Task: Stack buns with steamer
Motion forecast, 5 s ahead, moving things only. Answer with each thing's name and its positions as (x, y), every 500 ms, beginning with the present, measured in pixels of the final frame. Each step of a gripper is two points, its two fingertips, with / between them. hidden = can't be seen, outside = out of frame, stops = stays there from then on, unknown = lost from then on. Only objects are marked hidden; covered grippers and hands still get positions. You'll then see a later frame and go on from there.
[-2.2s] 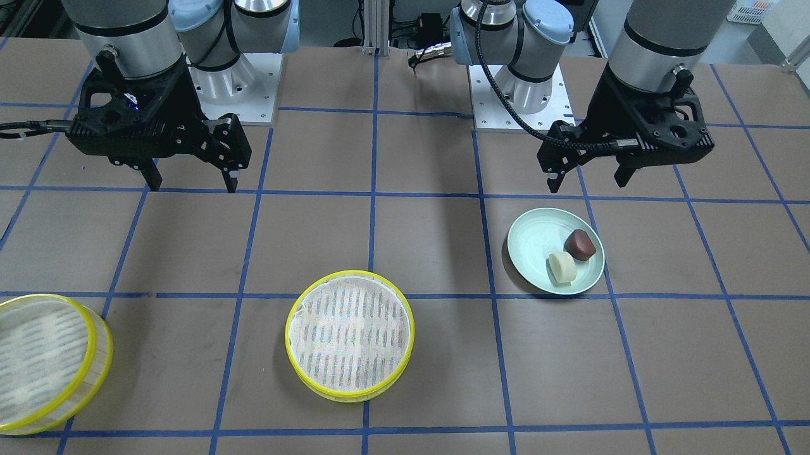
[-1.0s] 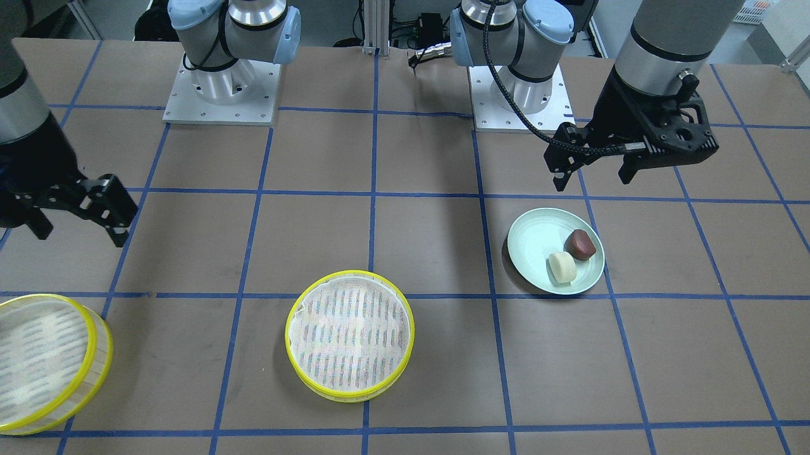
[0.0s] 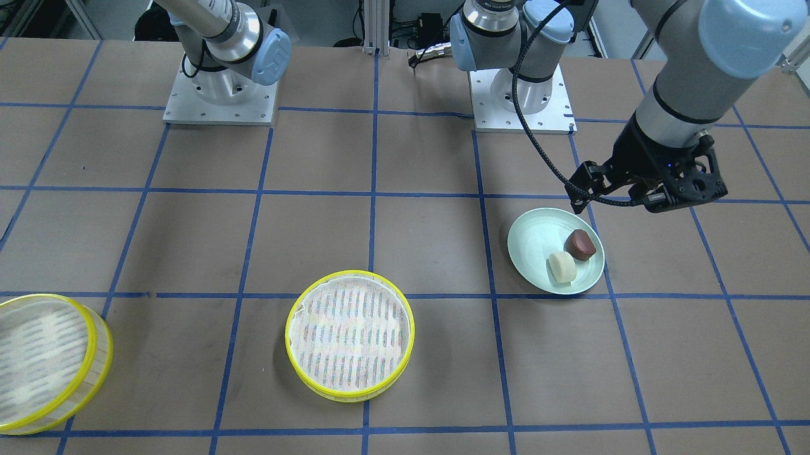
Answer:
yellow-rimmed steamer tray: (37, 363) (37, 363) (35, 359) (33, 352) (31, 345) (29, 333) (50, 320) (80, 307) (110, 293) (118, 291) (124, 290)
white bun: (562, 267) (562, 267) (562, 267) (562, 267) (562, 267) (564, 270) (530, 287) (473, 301) (417, 314) (406, 319) (399, 324)
robot's left gripper: (629, 200)/(578, 210) (603, 231)/(558, 241) (593, 261)/(550, 270) (582, 270)/(542, 275) (564, 259)/(543, 261) (560, 263)/(556, 263) (557, 294)/(553, 295) (473, 327)/(470, 328) (413, 314)/(410, 315) (399, 308)/(396, 309) (402, 306)/(391, 308)
robot's right gripper: outside outside outside outside outside outside outside outside (39, 285)/(33, 285) (57, 284)/(51, 283) (58, 281)/(52, 280)

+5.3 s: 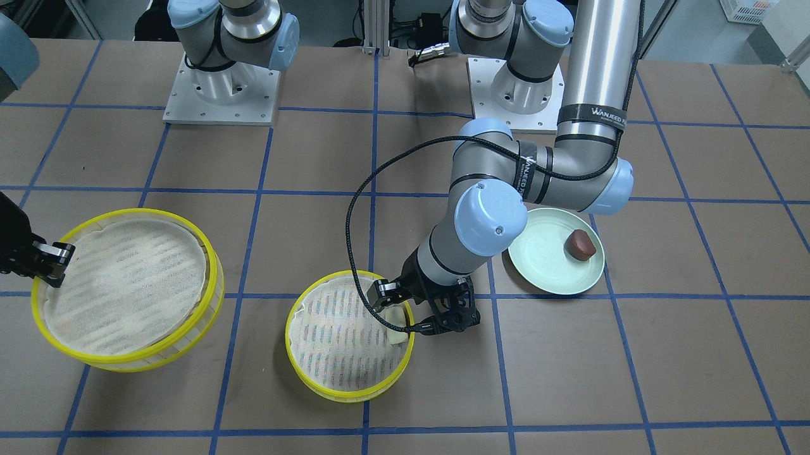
yellow-rimmed steamer tray: (128, 289) (146, 289) (213, 300) (286, 311) (334, 319) (341, 319) (345, 321) stops
brown bun: (581, 244) (581, 244) (581, 244) (581, 244) (581, 244) (581, 244) (580, 244) (584, 247) (601, 258) (618, 270) (615, 273)
robot's left gripper: (412, 303)/(381, 310) (465, 311)/(417, 320) (609, 298)/(561, 308) (630, 268)/(588, 279) (604, 244)/(565, 255) (604, 237)/(566, 247) (598, 241)/(562, 252) (584, 245)/(560, 254) (580, 252)/(573, 255) (616, 272)/(610, 274) (628, 275)/(623, 277)
robot's right gripper: (59, 281)/(53, 281) (78, 280)/(72, 280) (173, 272)/(167, 271) (247, 294)/(242, 293) (278, 304)/(273, 303) (283, 306)/(278, 305) (286, 308)/(282, 306) stops

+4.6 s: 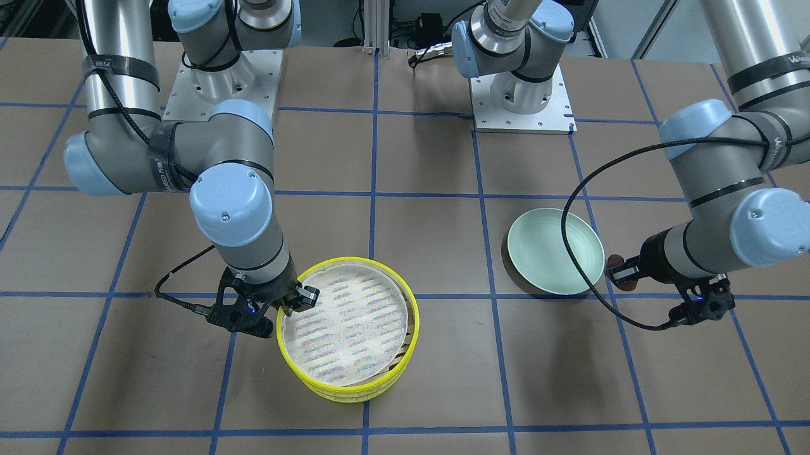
brown bun: (621, 272) (613, 273) (600, 275) (502, 280) (412, 286) (399, 294) (385, 303) (379, 306) stops
robot's left gripper: (621, 273)/(615, 276) (629, 274)/(624, 276) (599, 269)/(594, 271) (510, 282)/(505, 284) (412, 282)/(407, 283) (385, 299)/(380, 300) (397, 304)/(366, 309) (425, 300)/(374, 309) (546, 289)/(491, 300) (592, 243)/(534, 251) (575, 213)/(518, 216)
robot's right gripper: (290, 309)/(285, 308) (291, 308)/(285, 307) (298, 310)/(268, 302) (261, 273)/(214, 266) (227, 200)/(163, 196) (228, 176)/(162, 175) (230, 172)/(161, 172) (238, 170)/(171, 168) stops

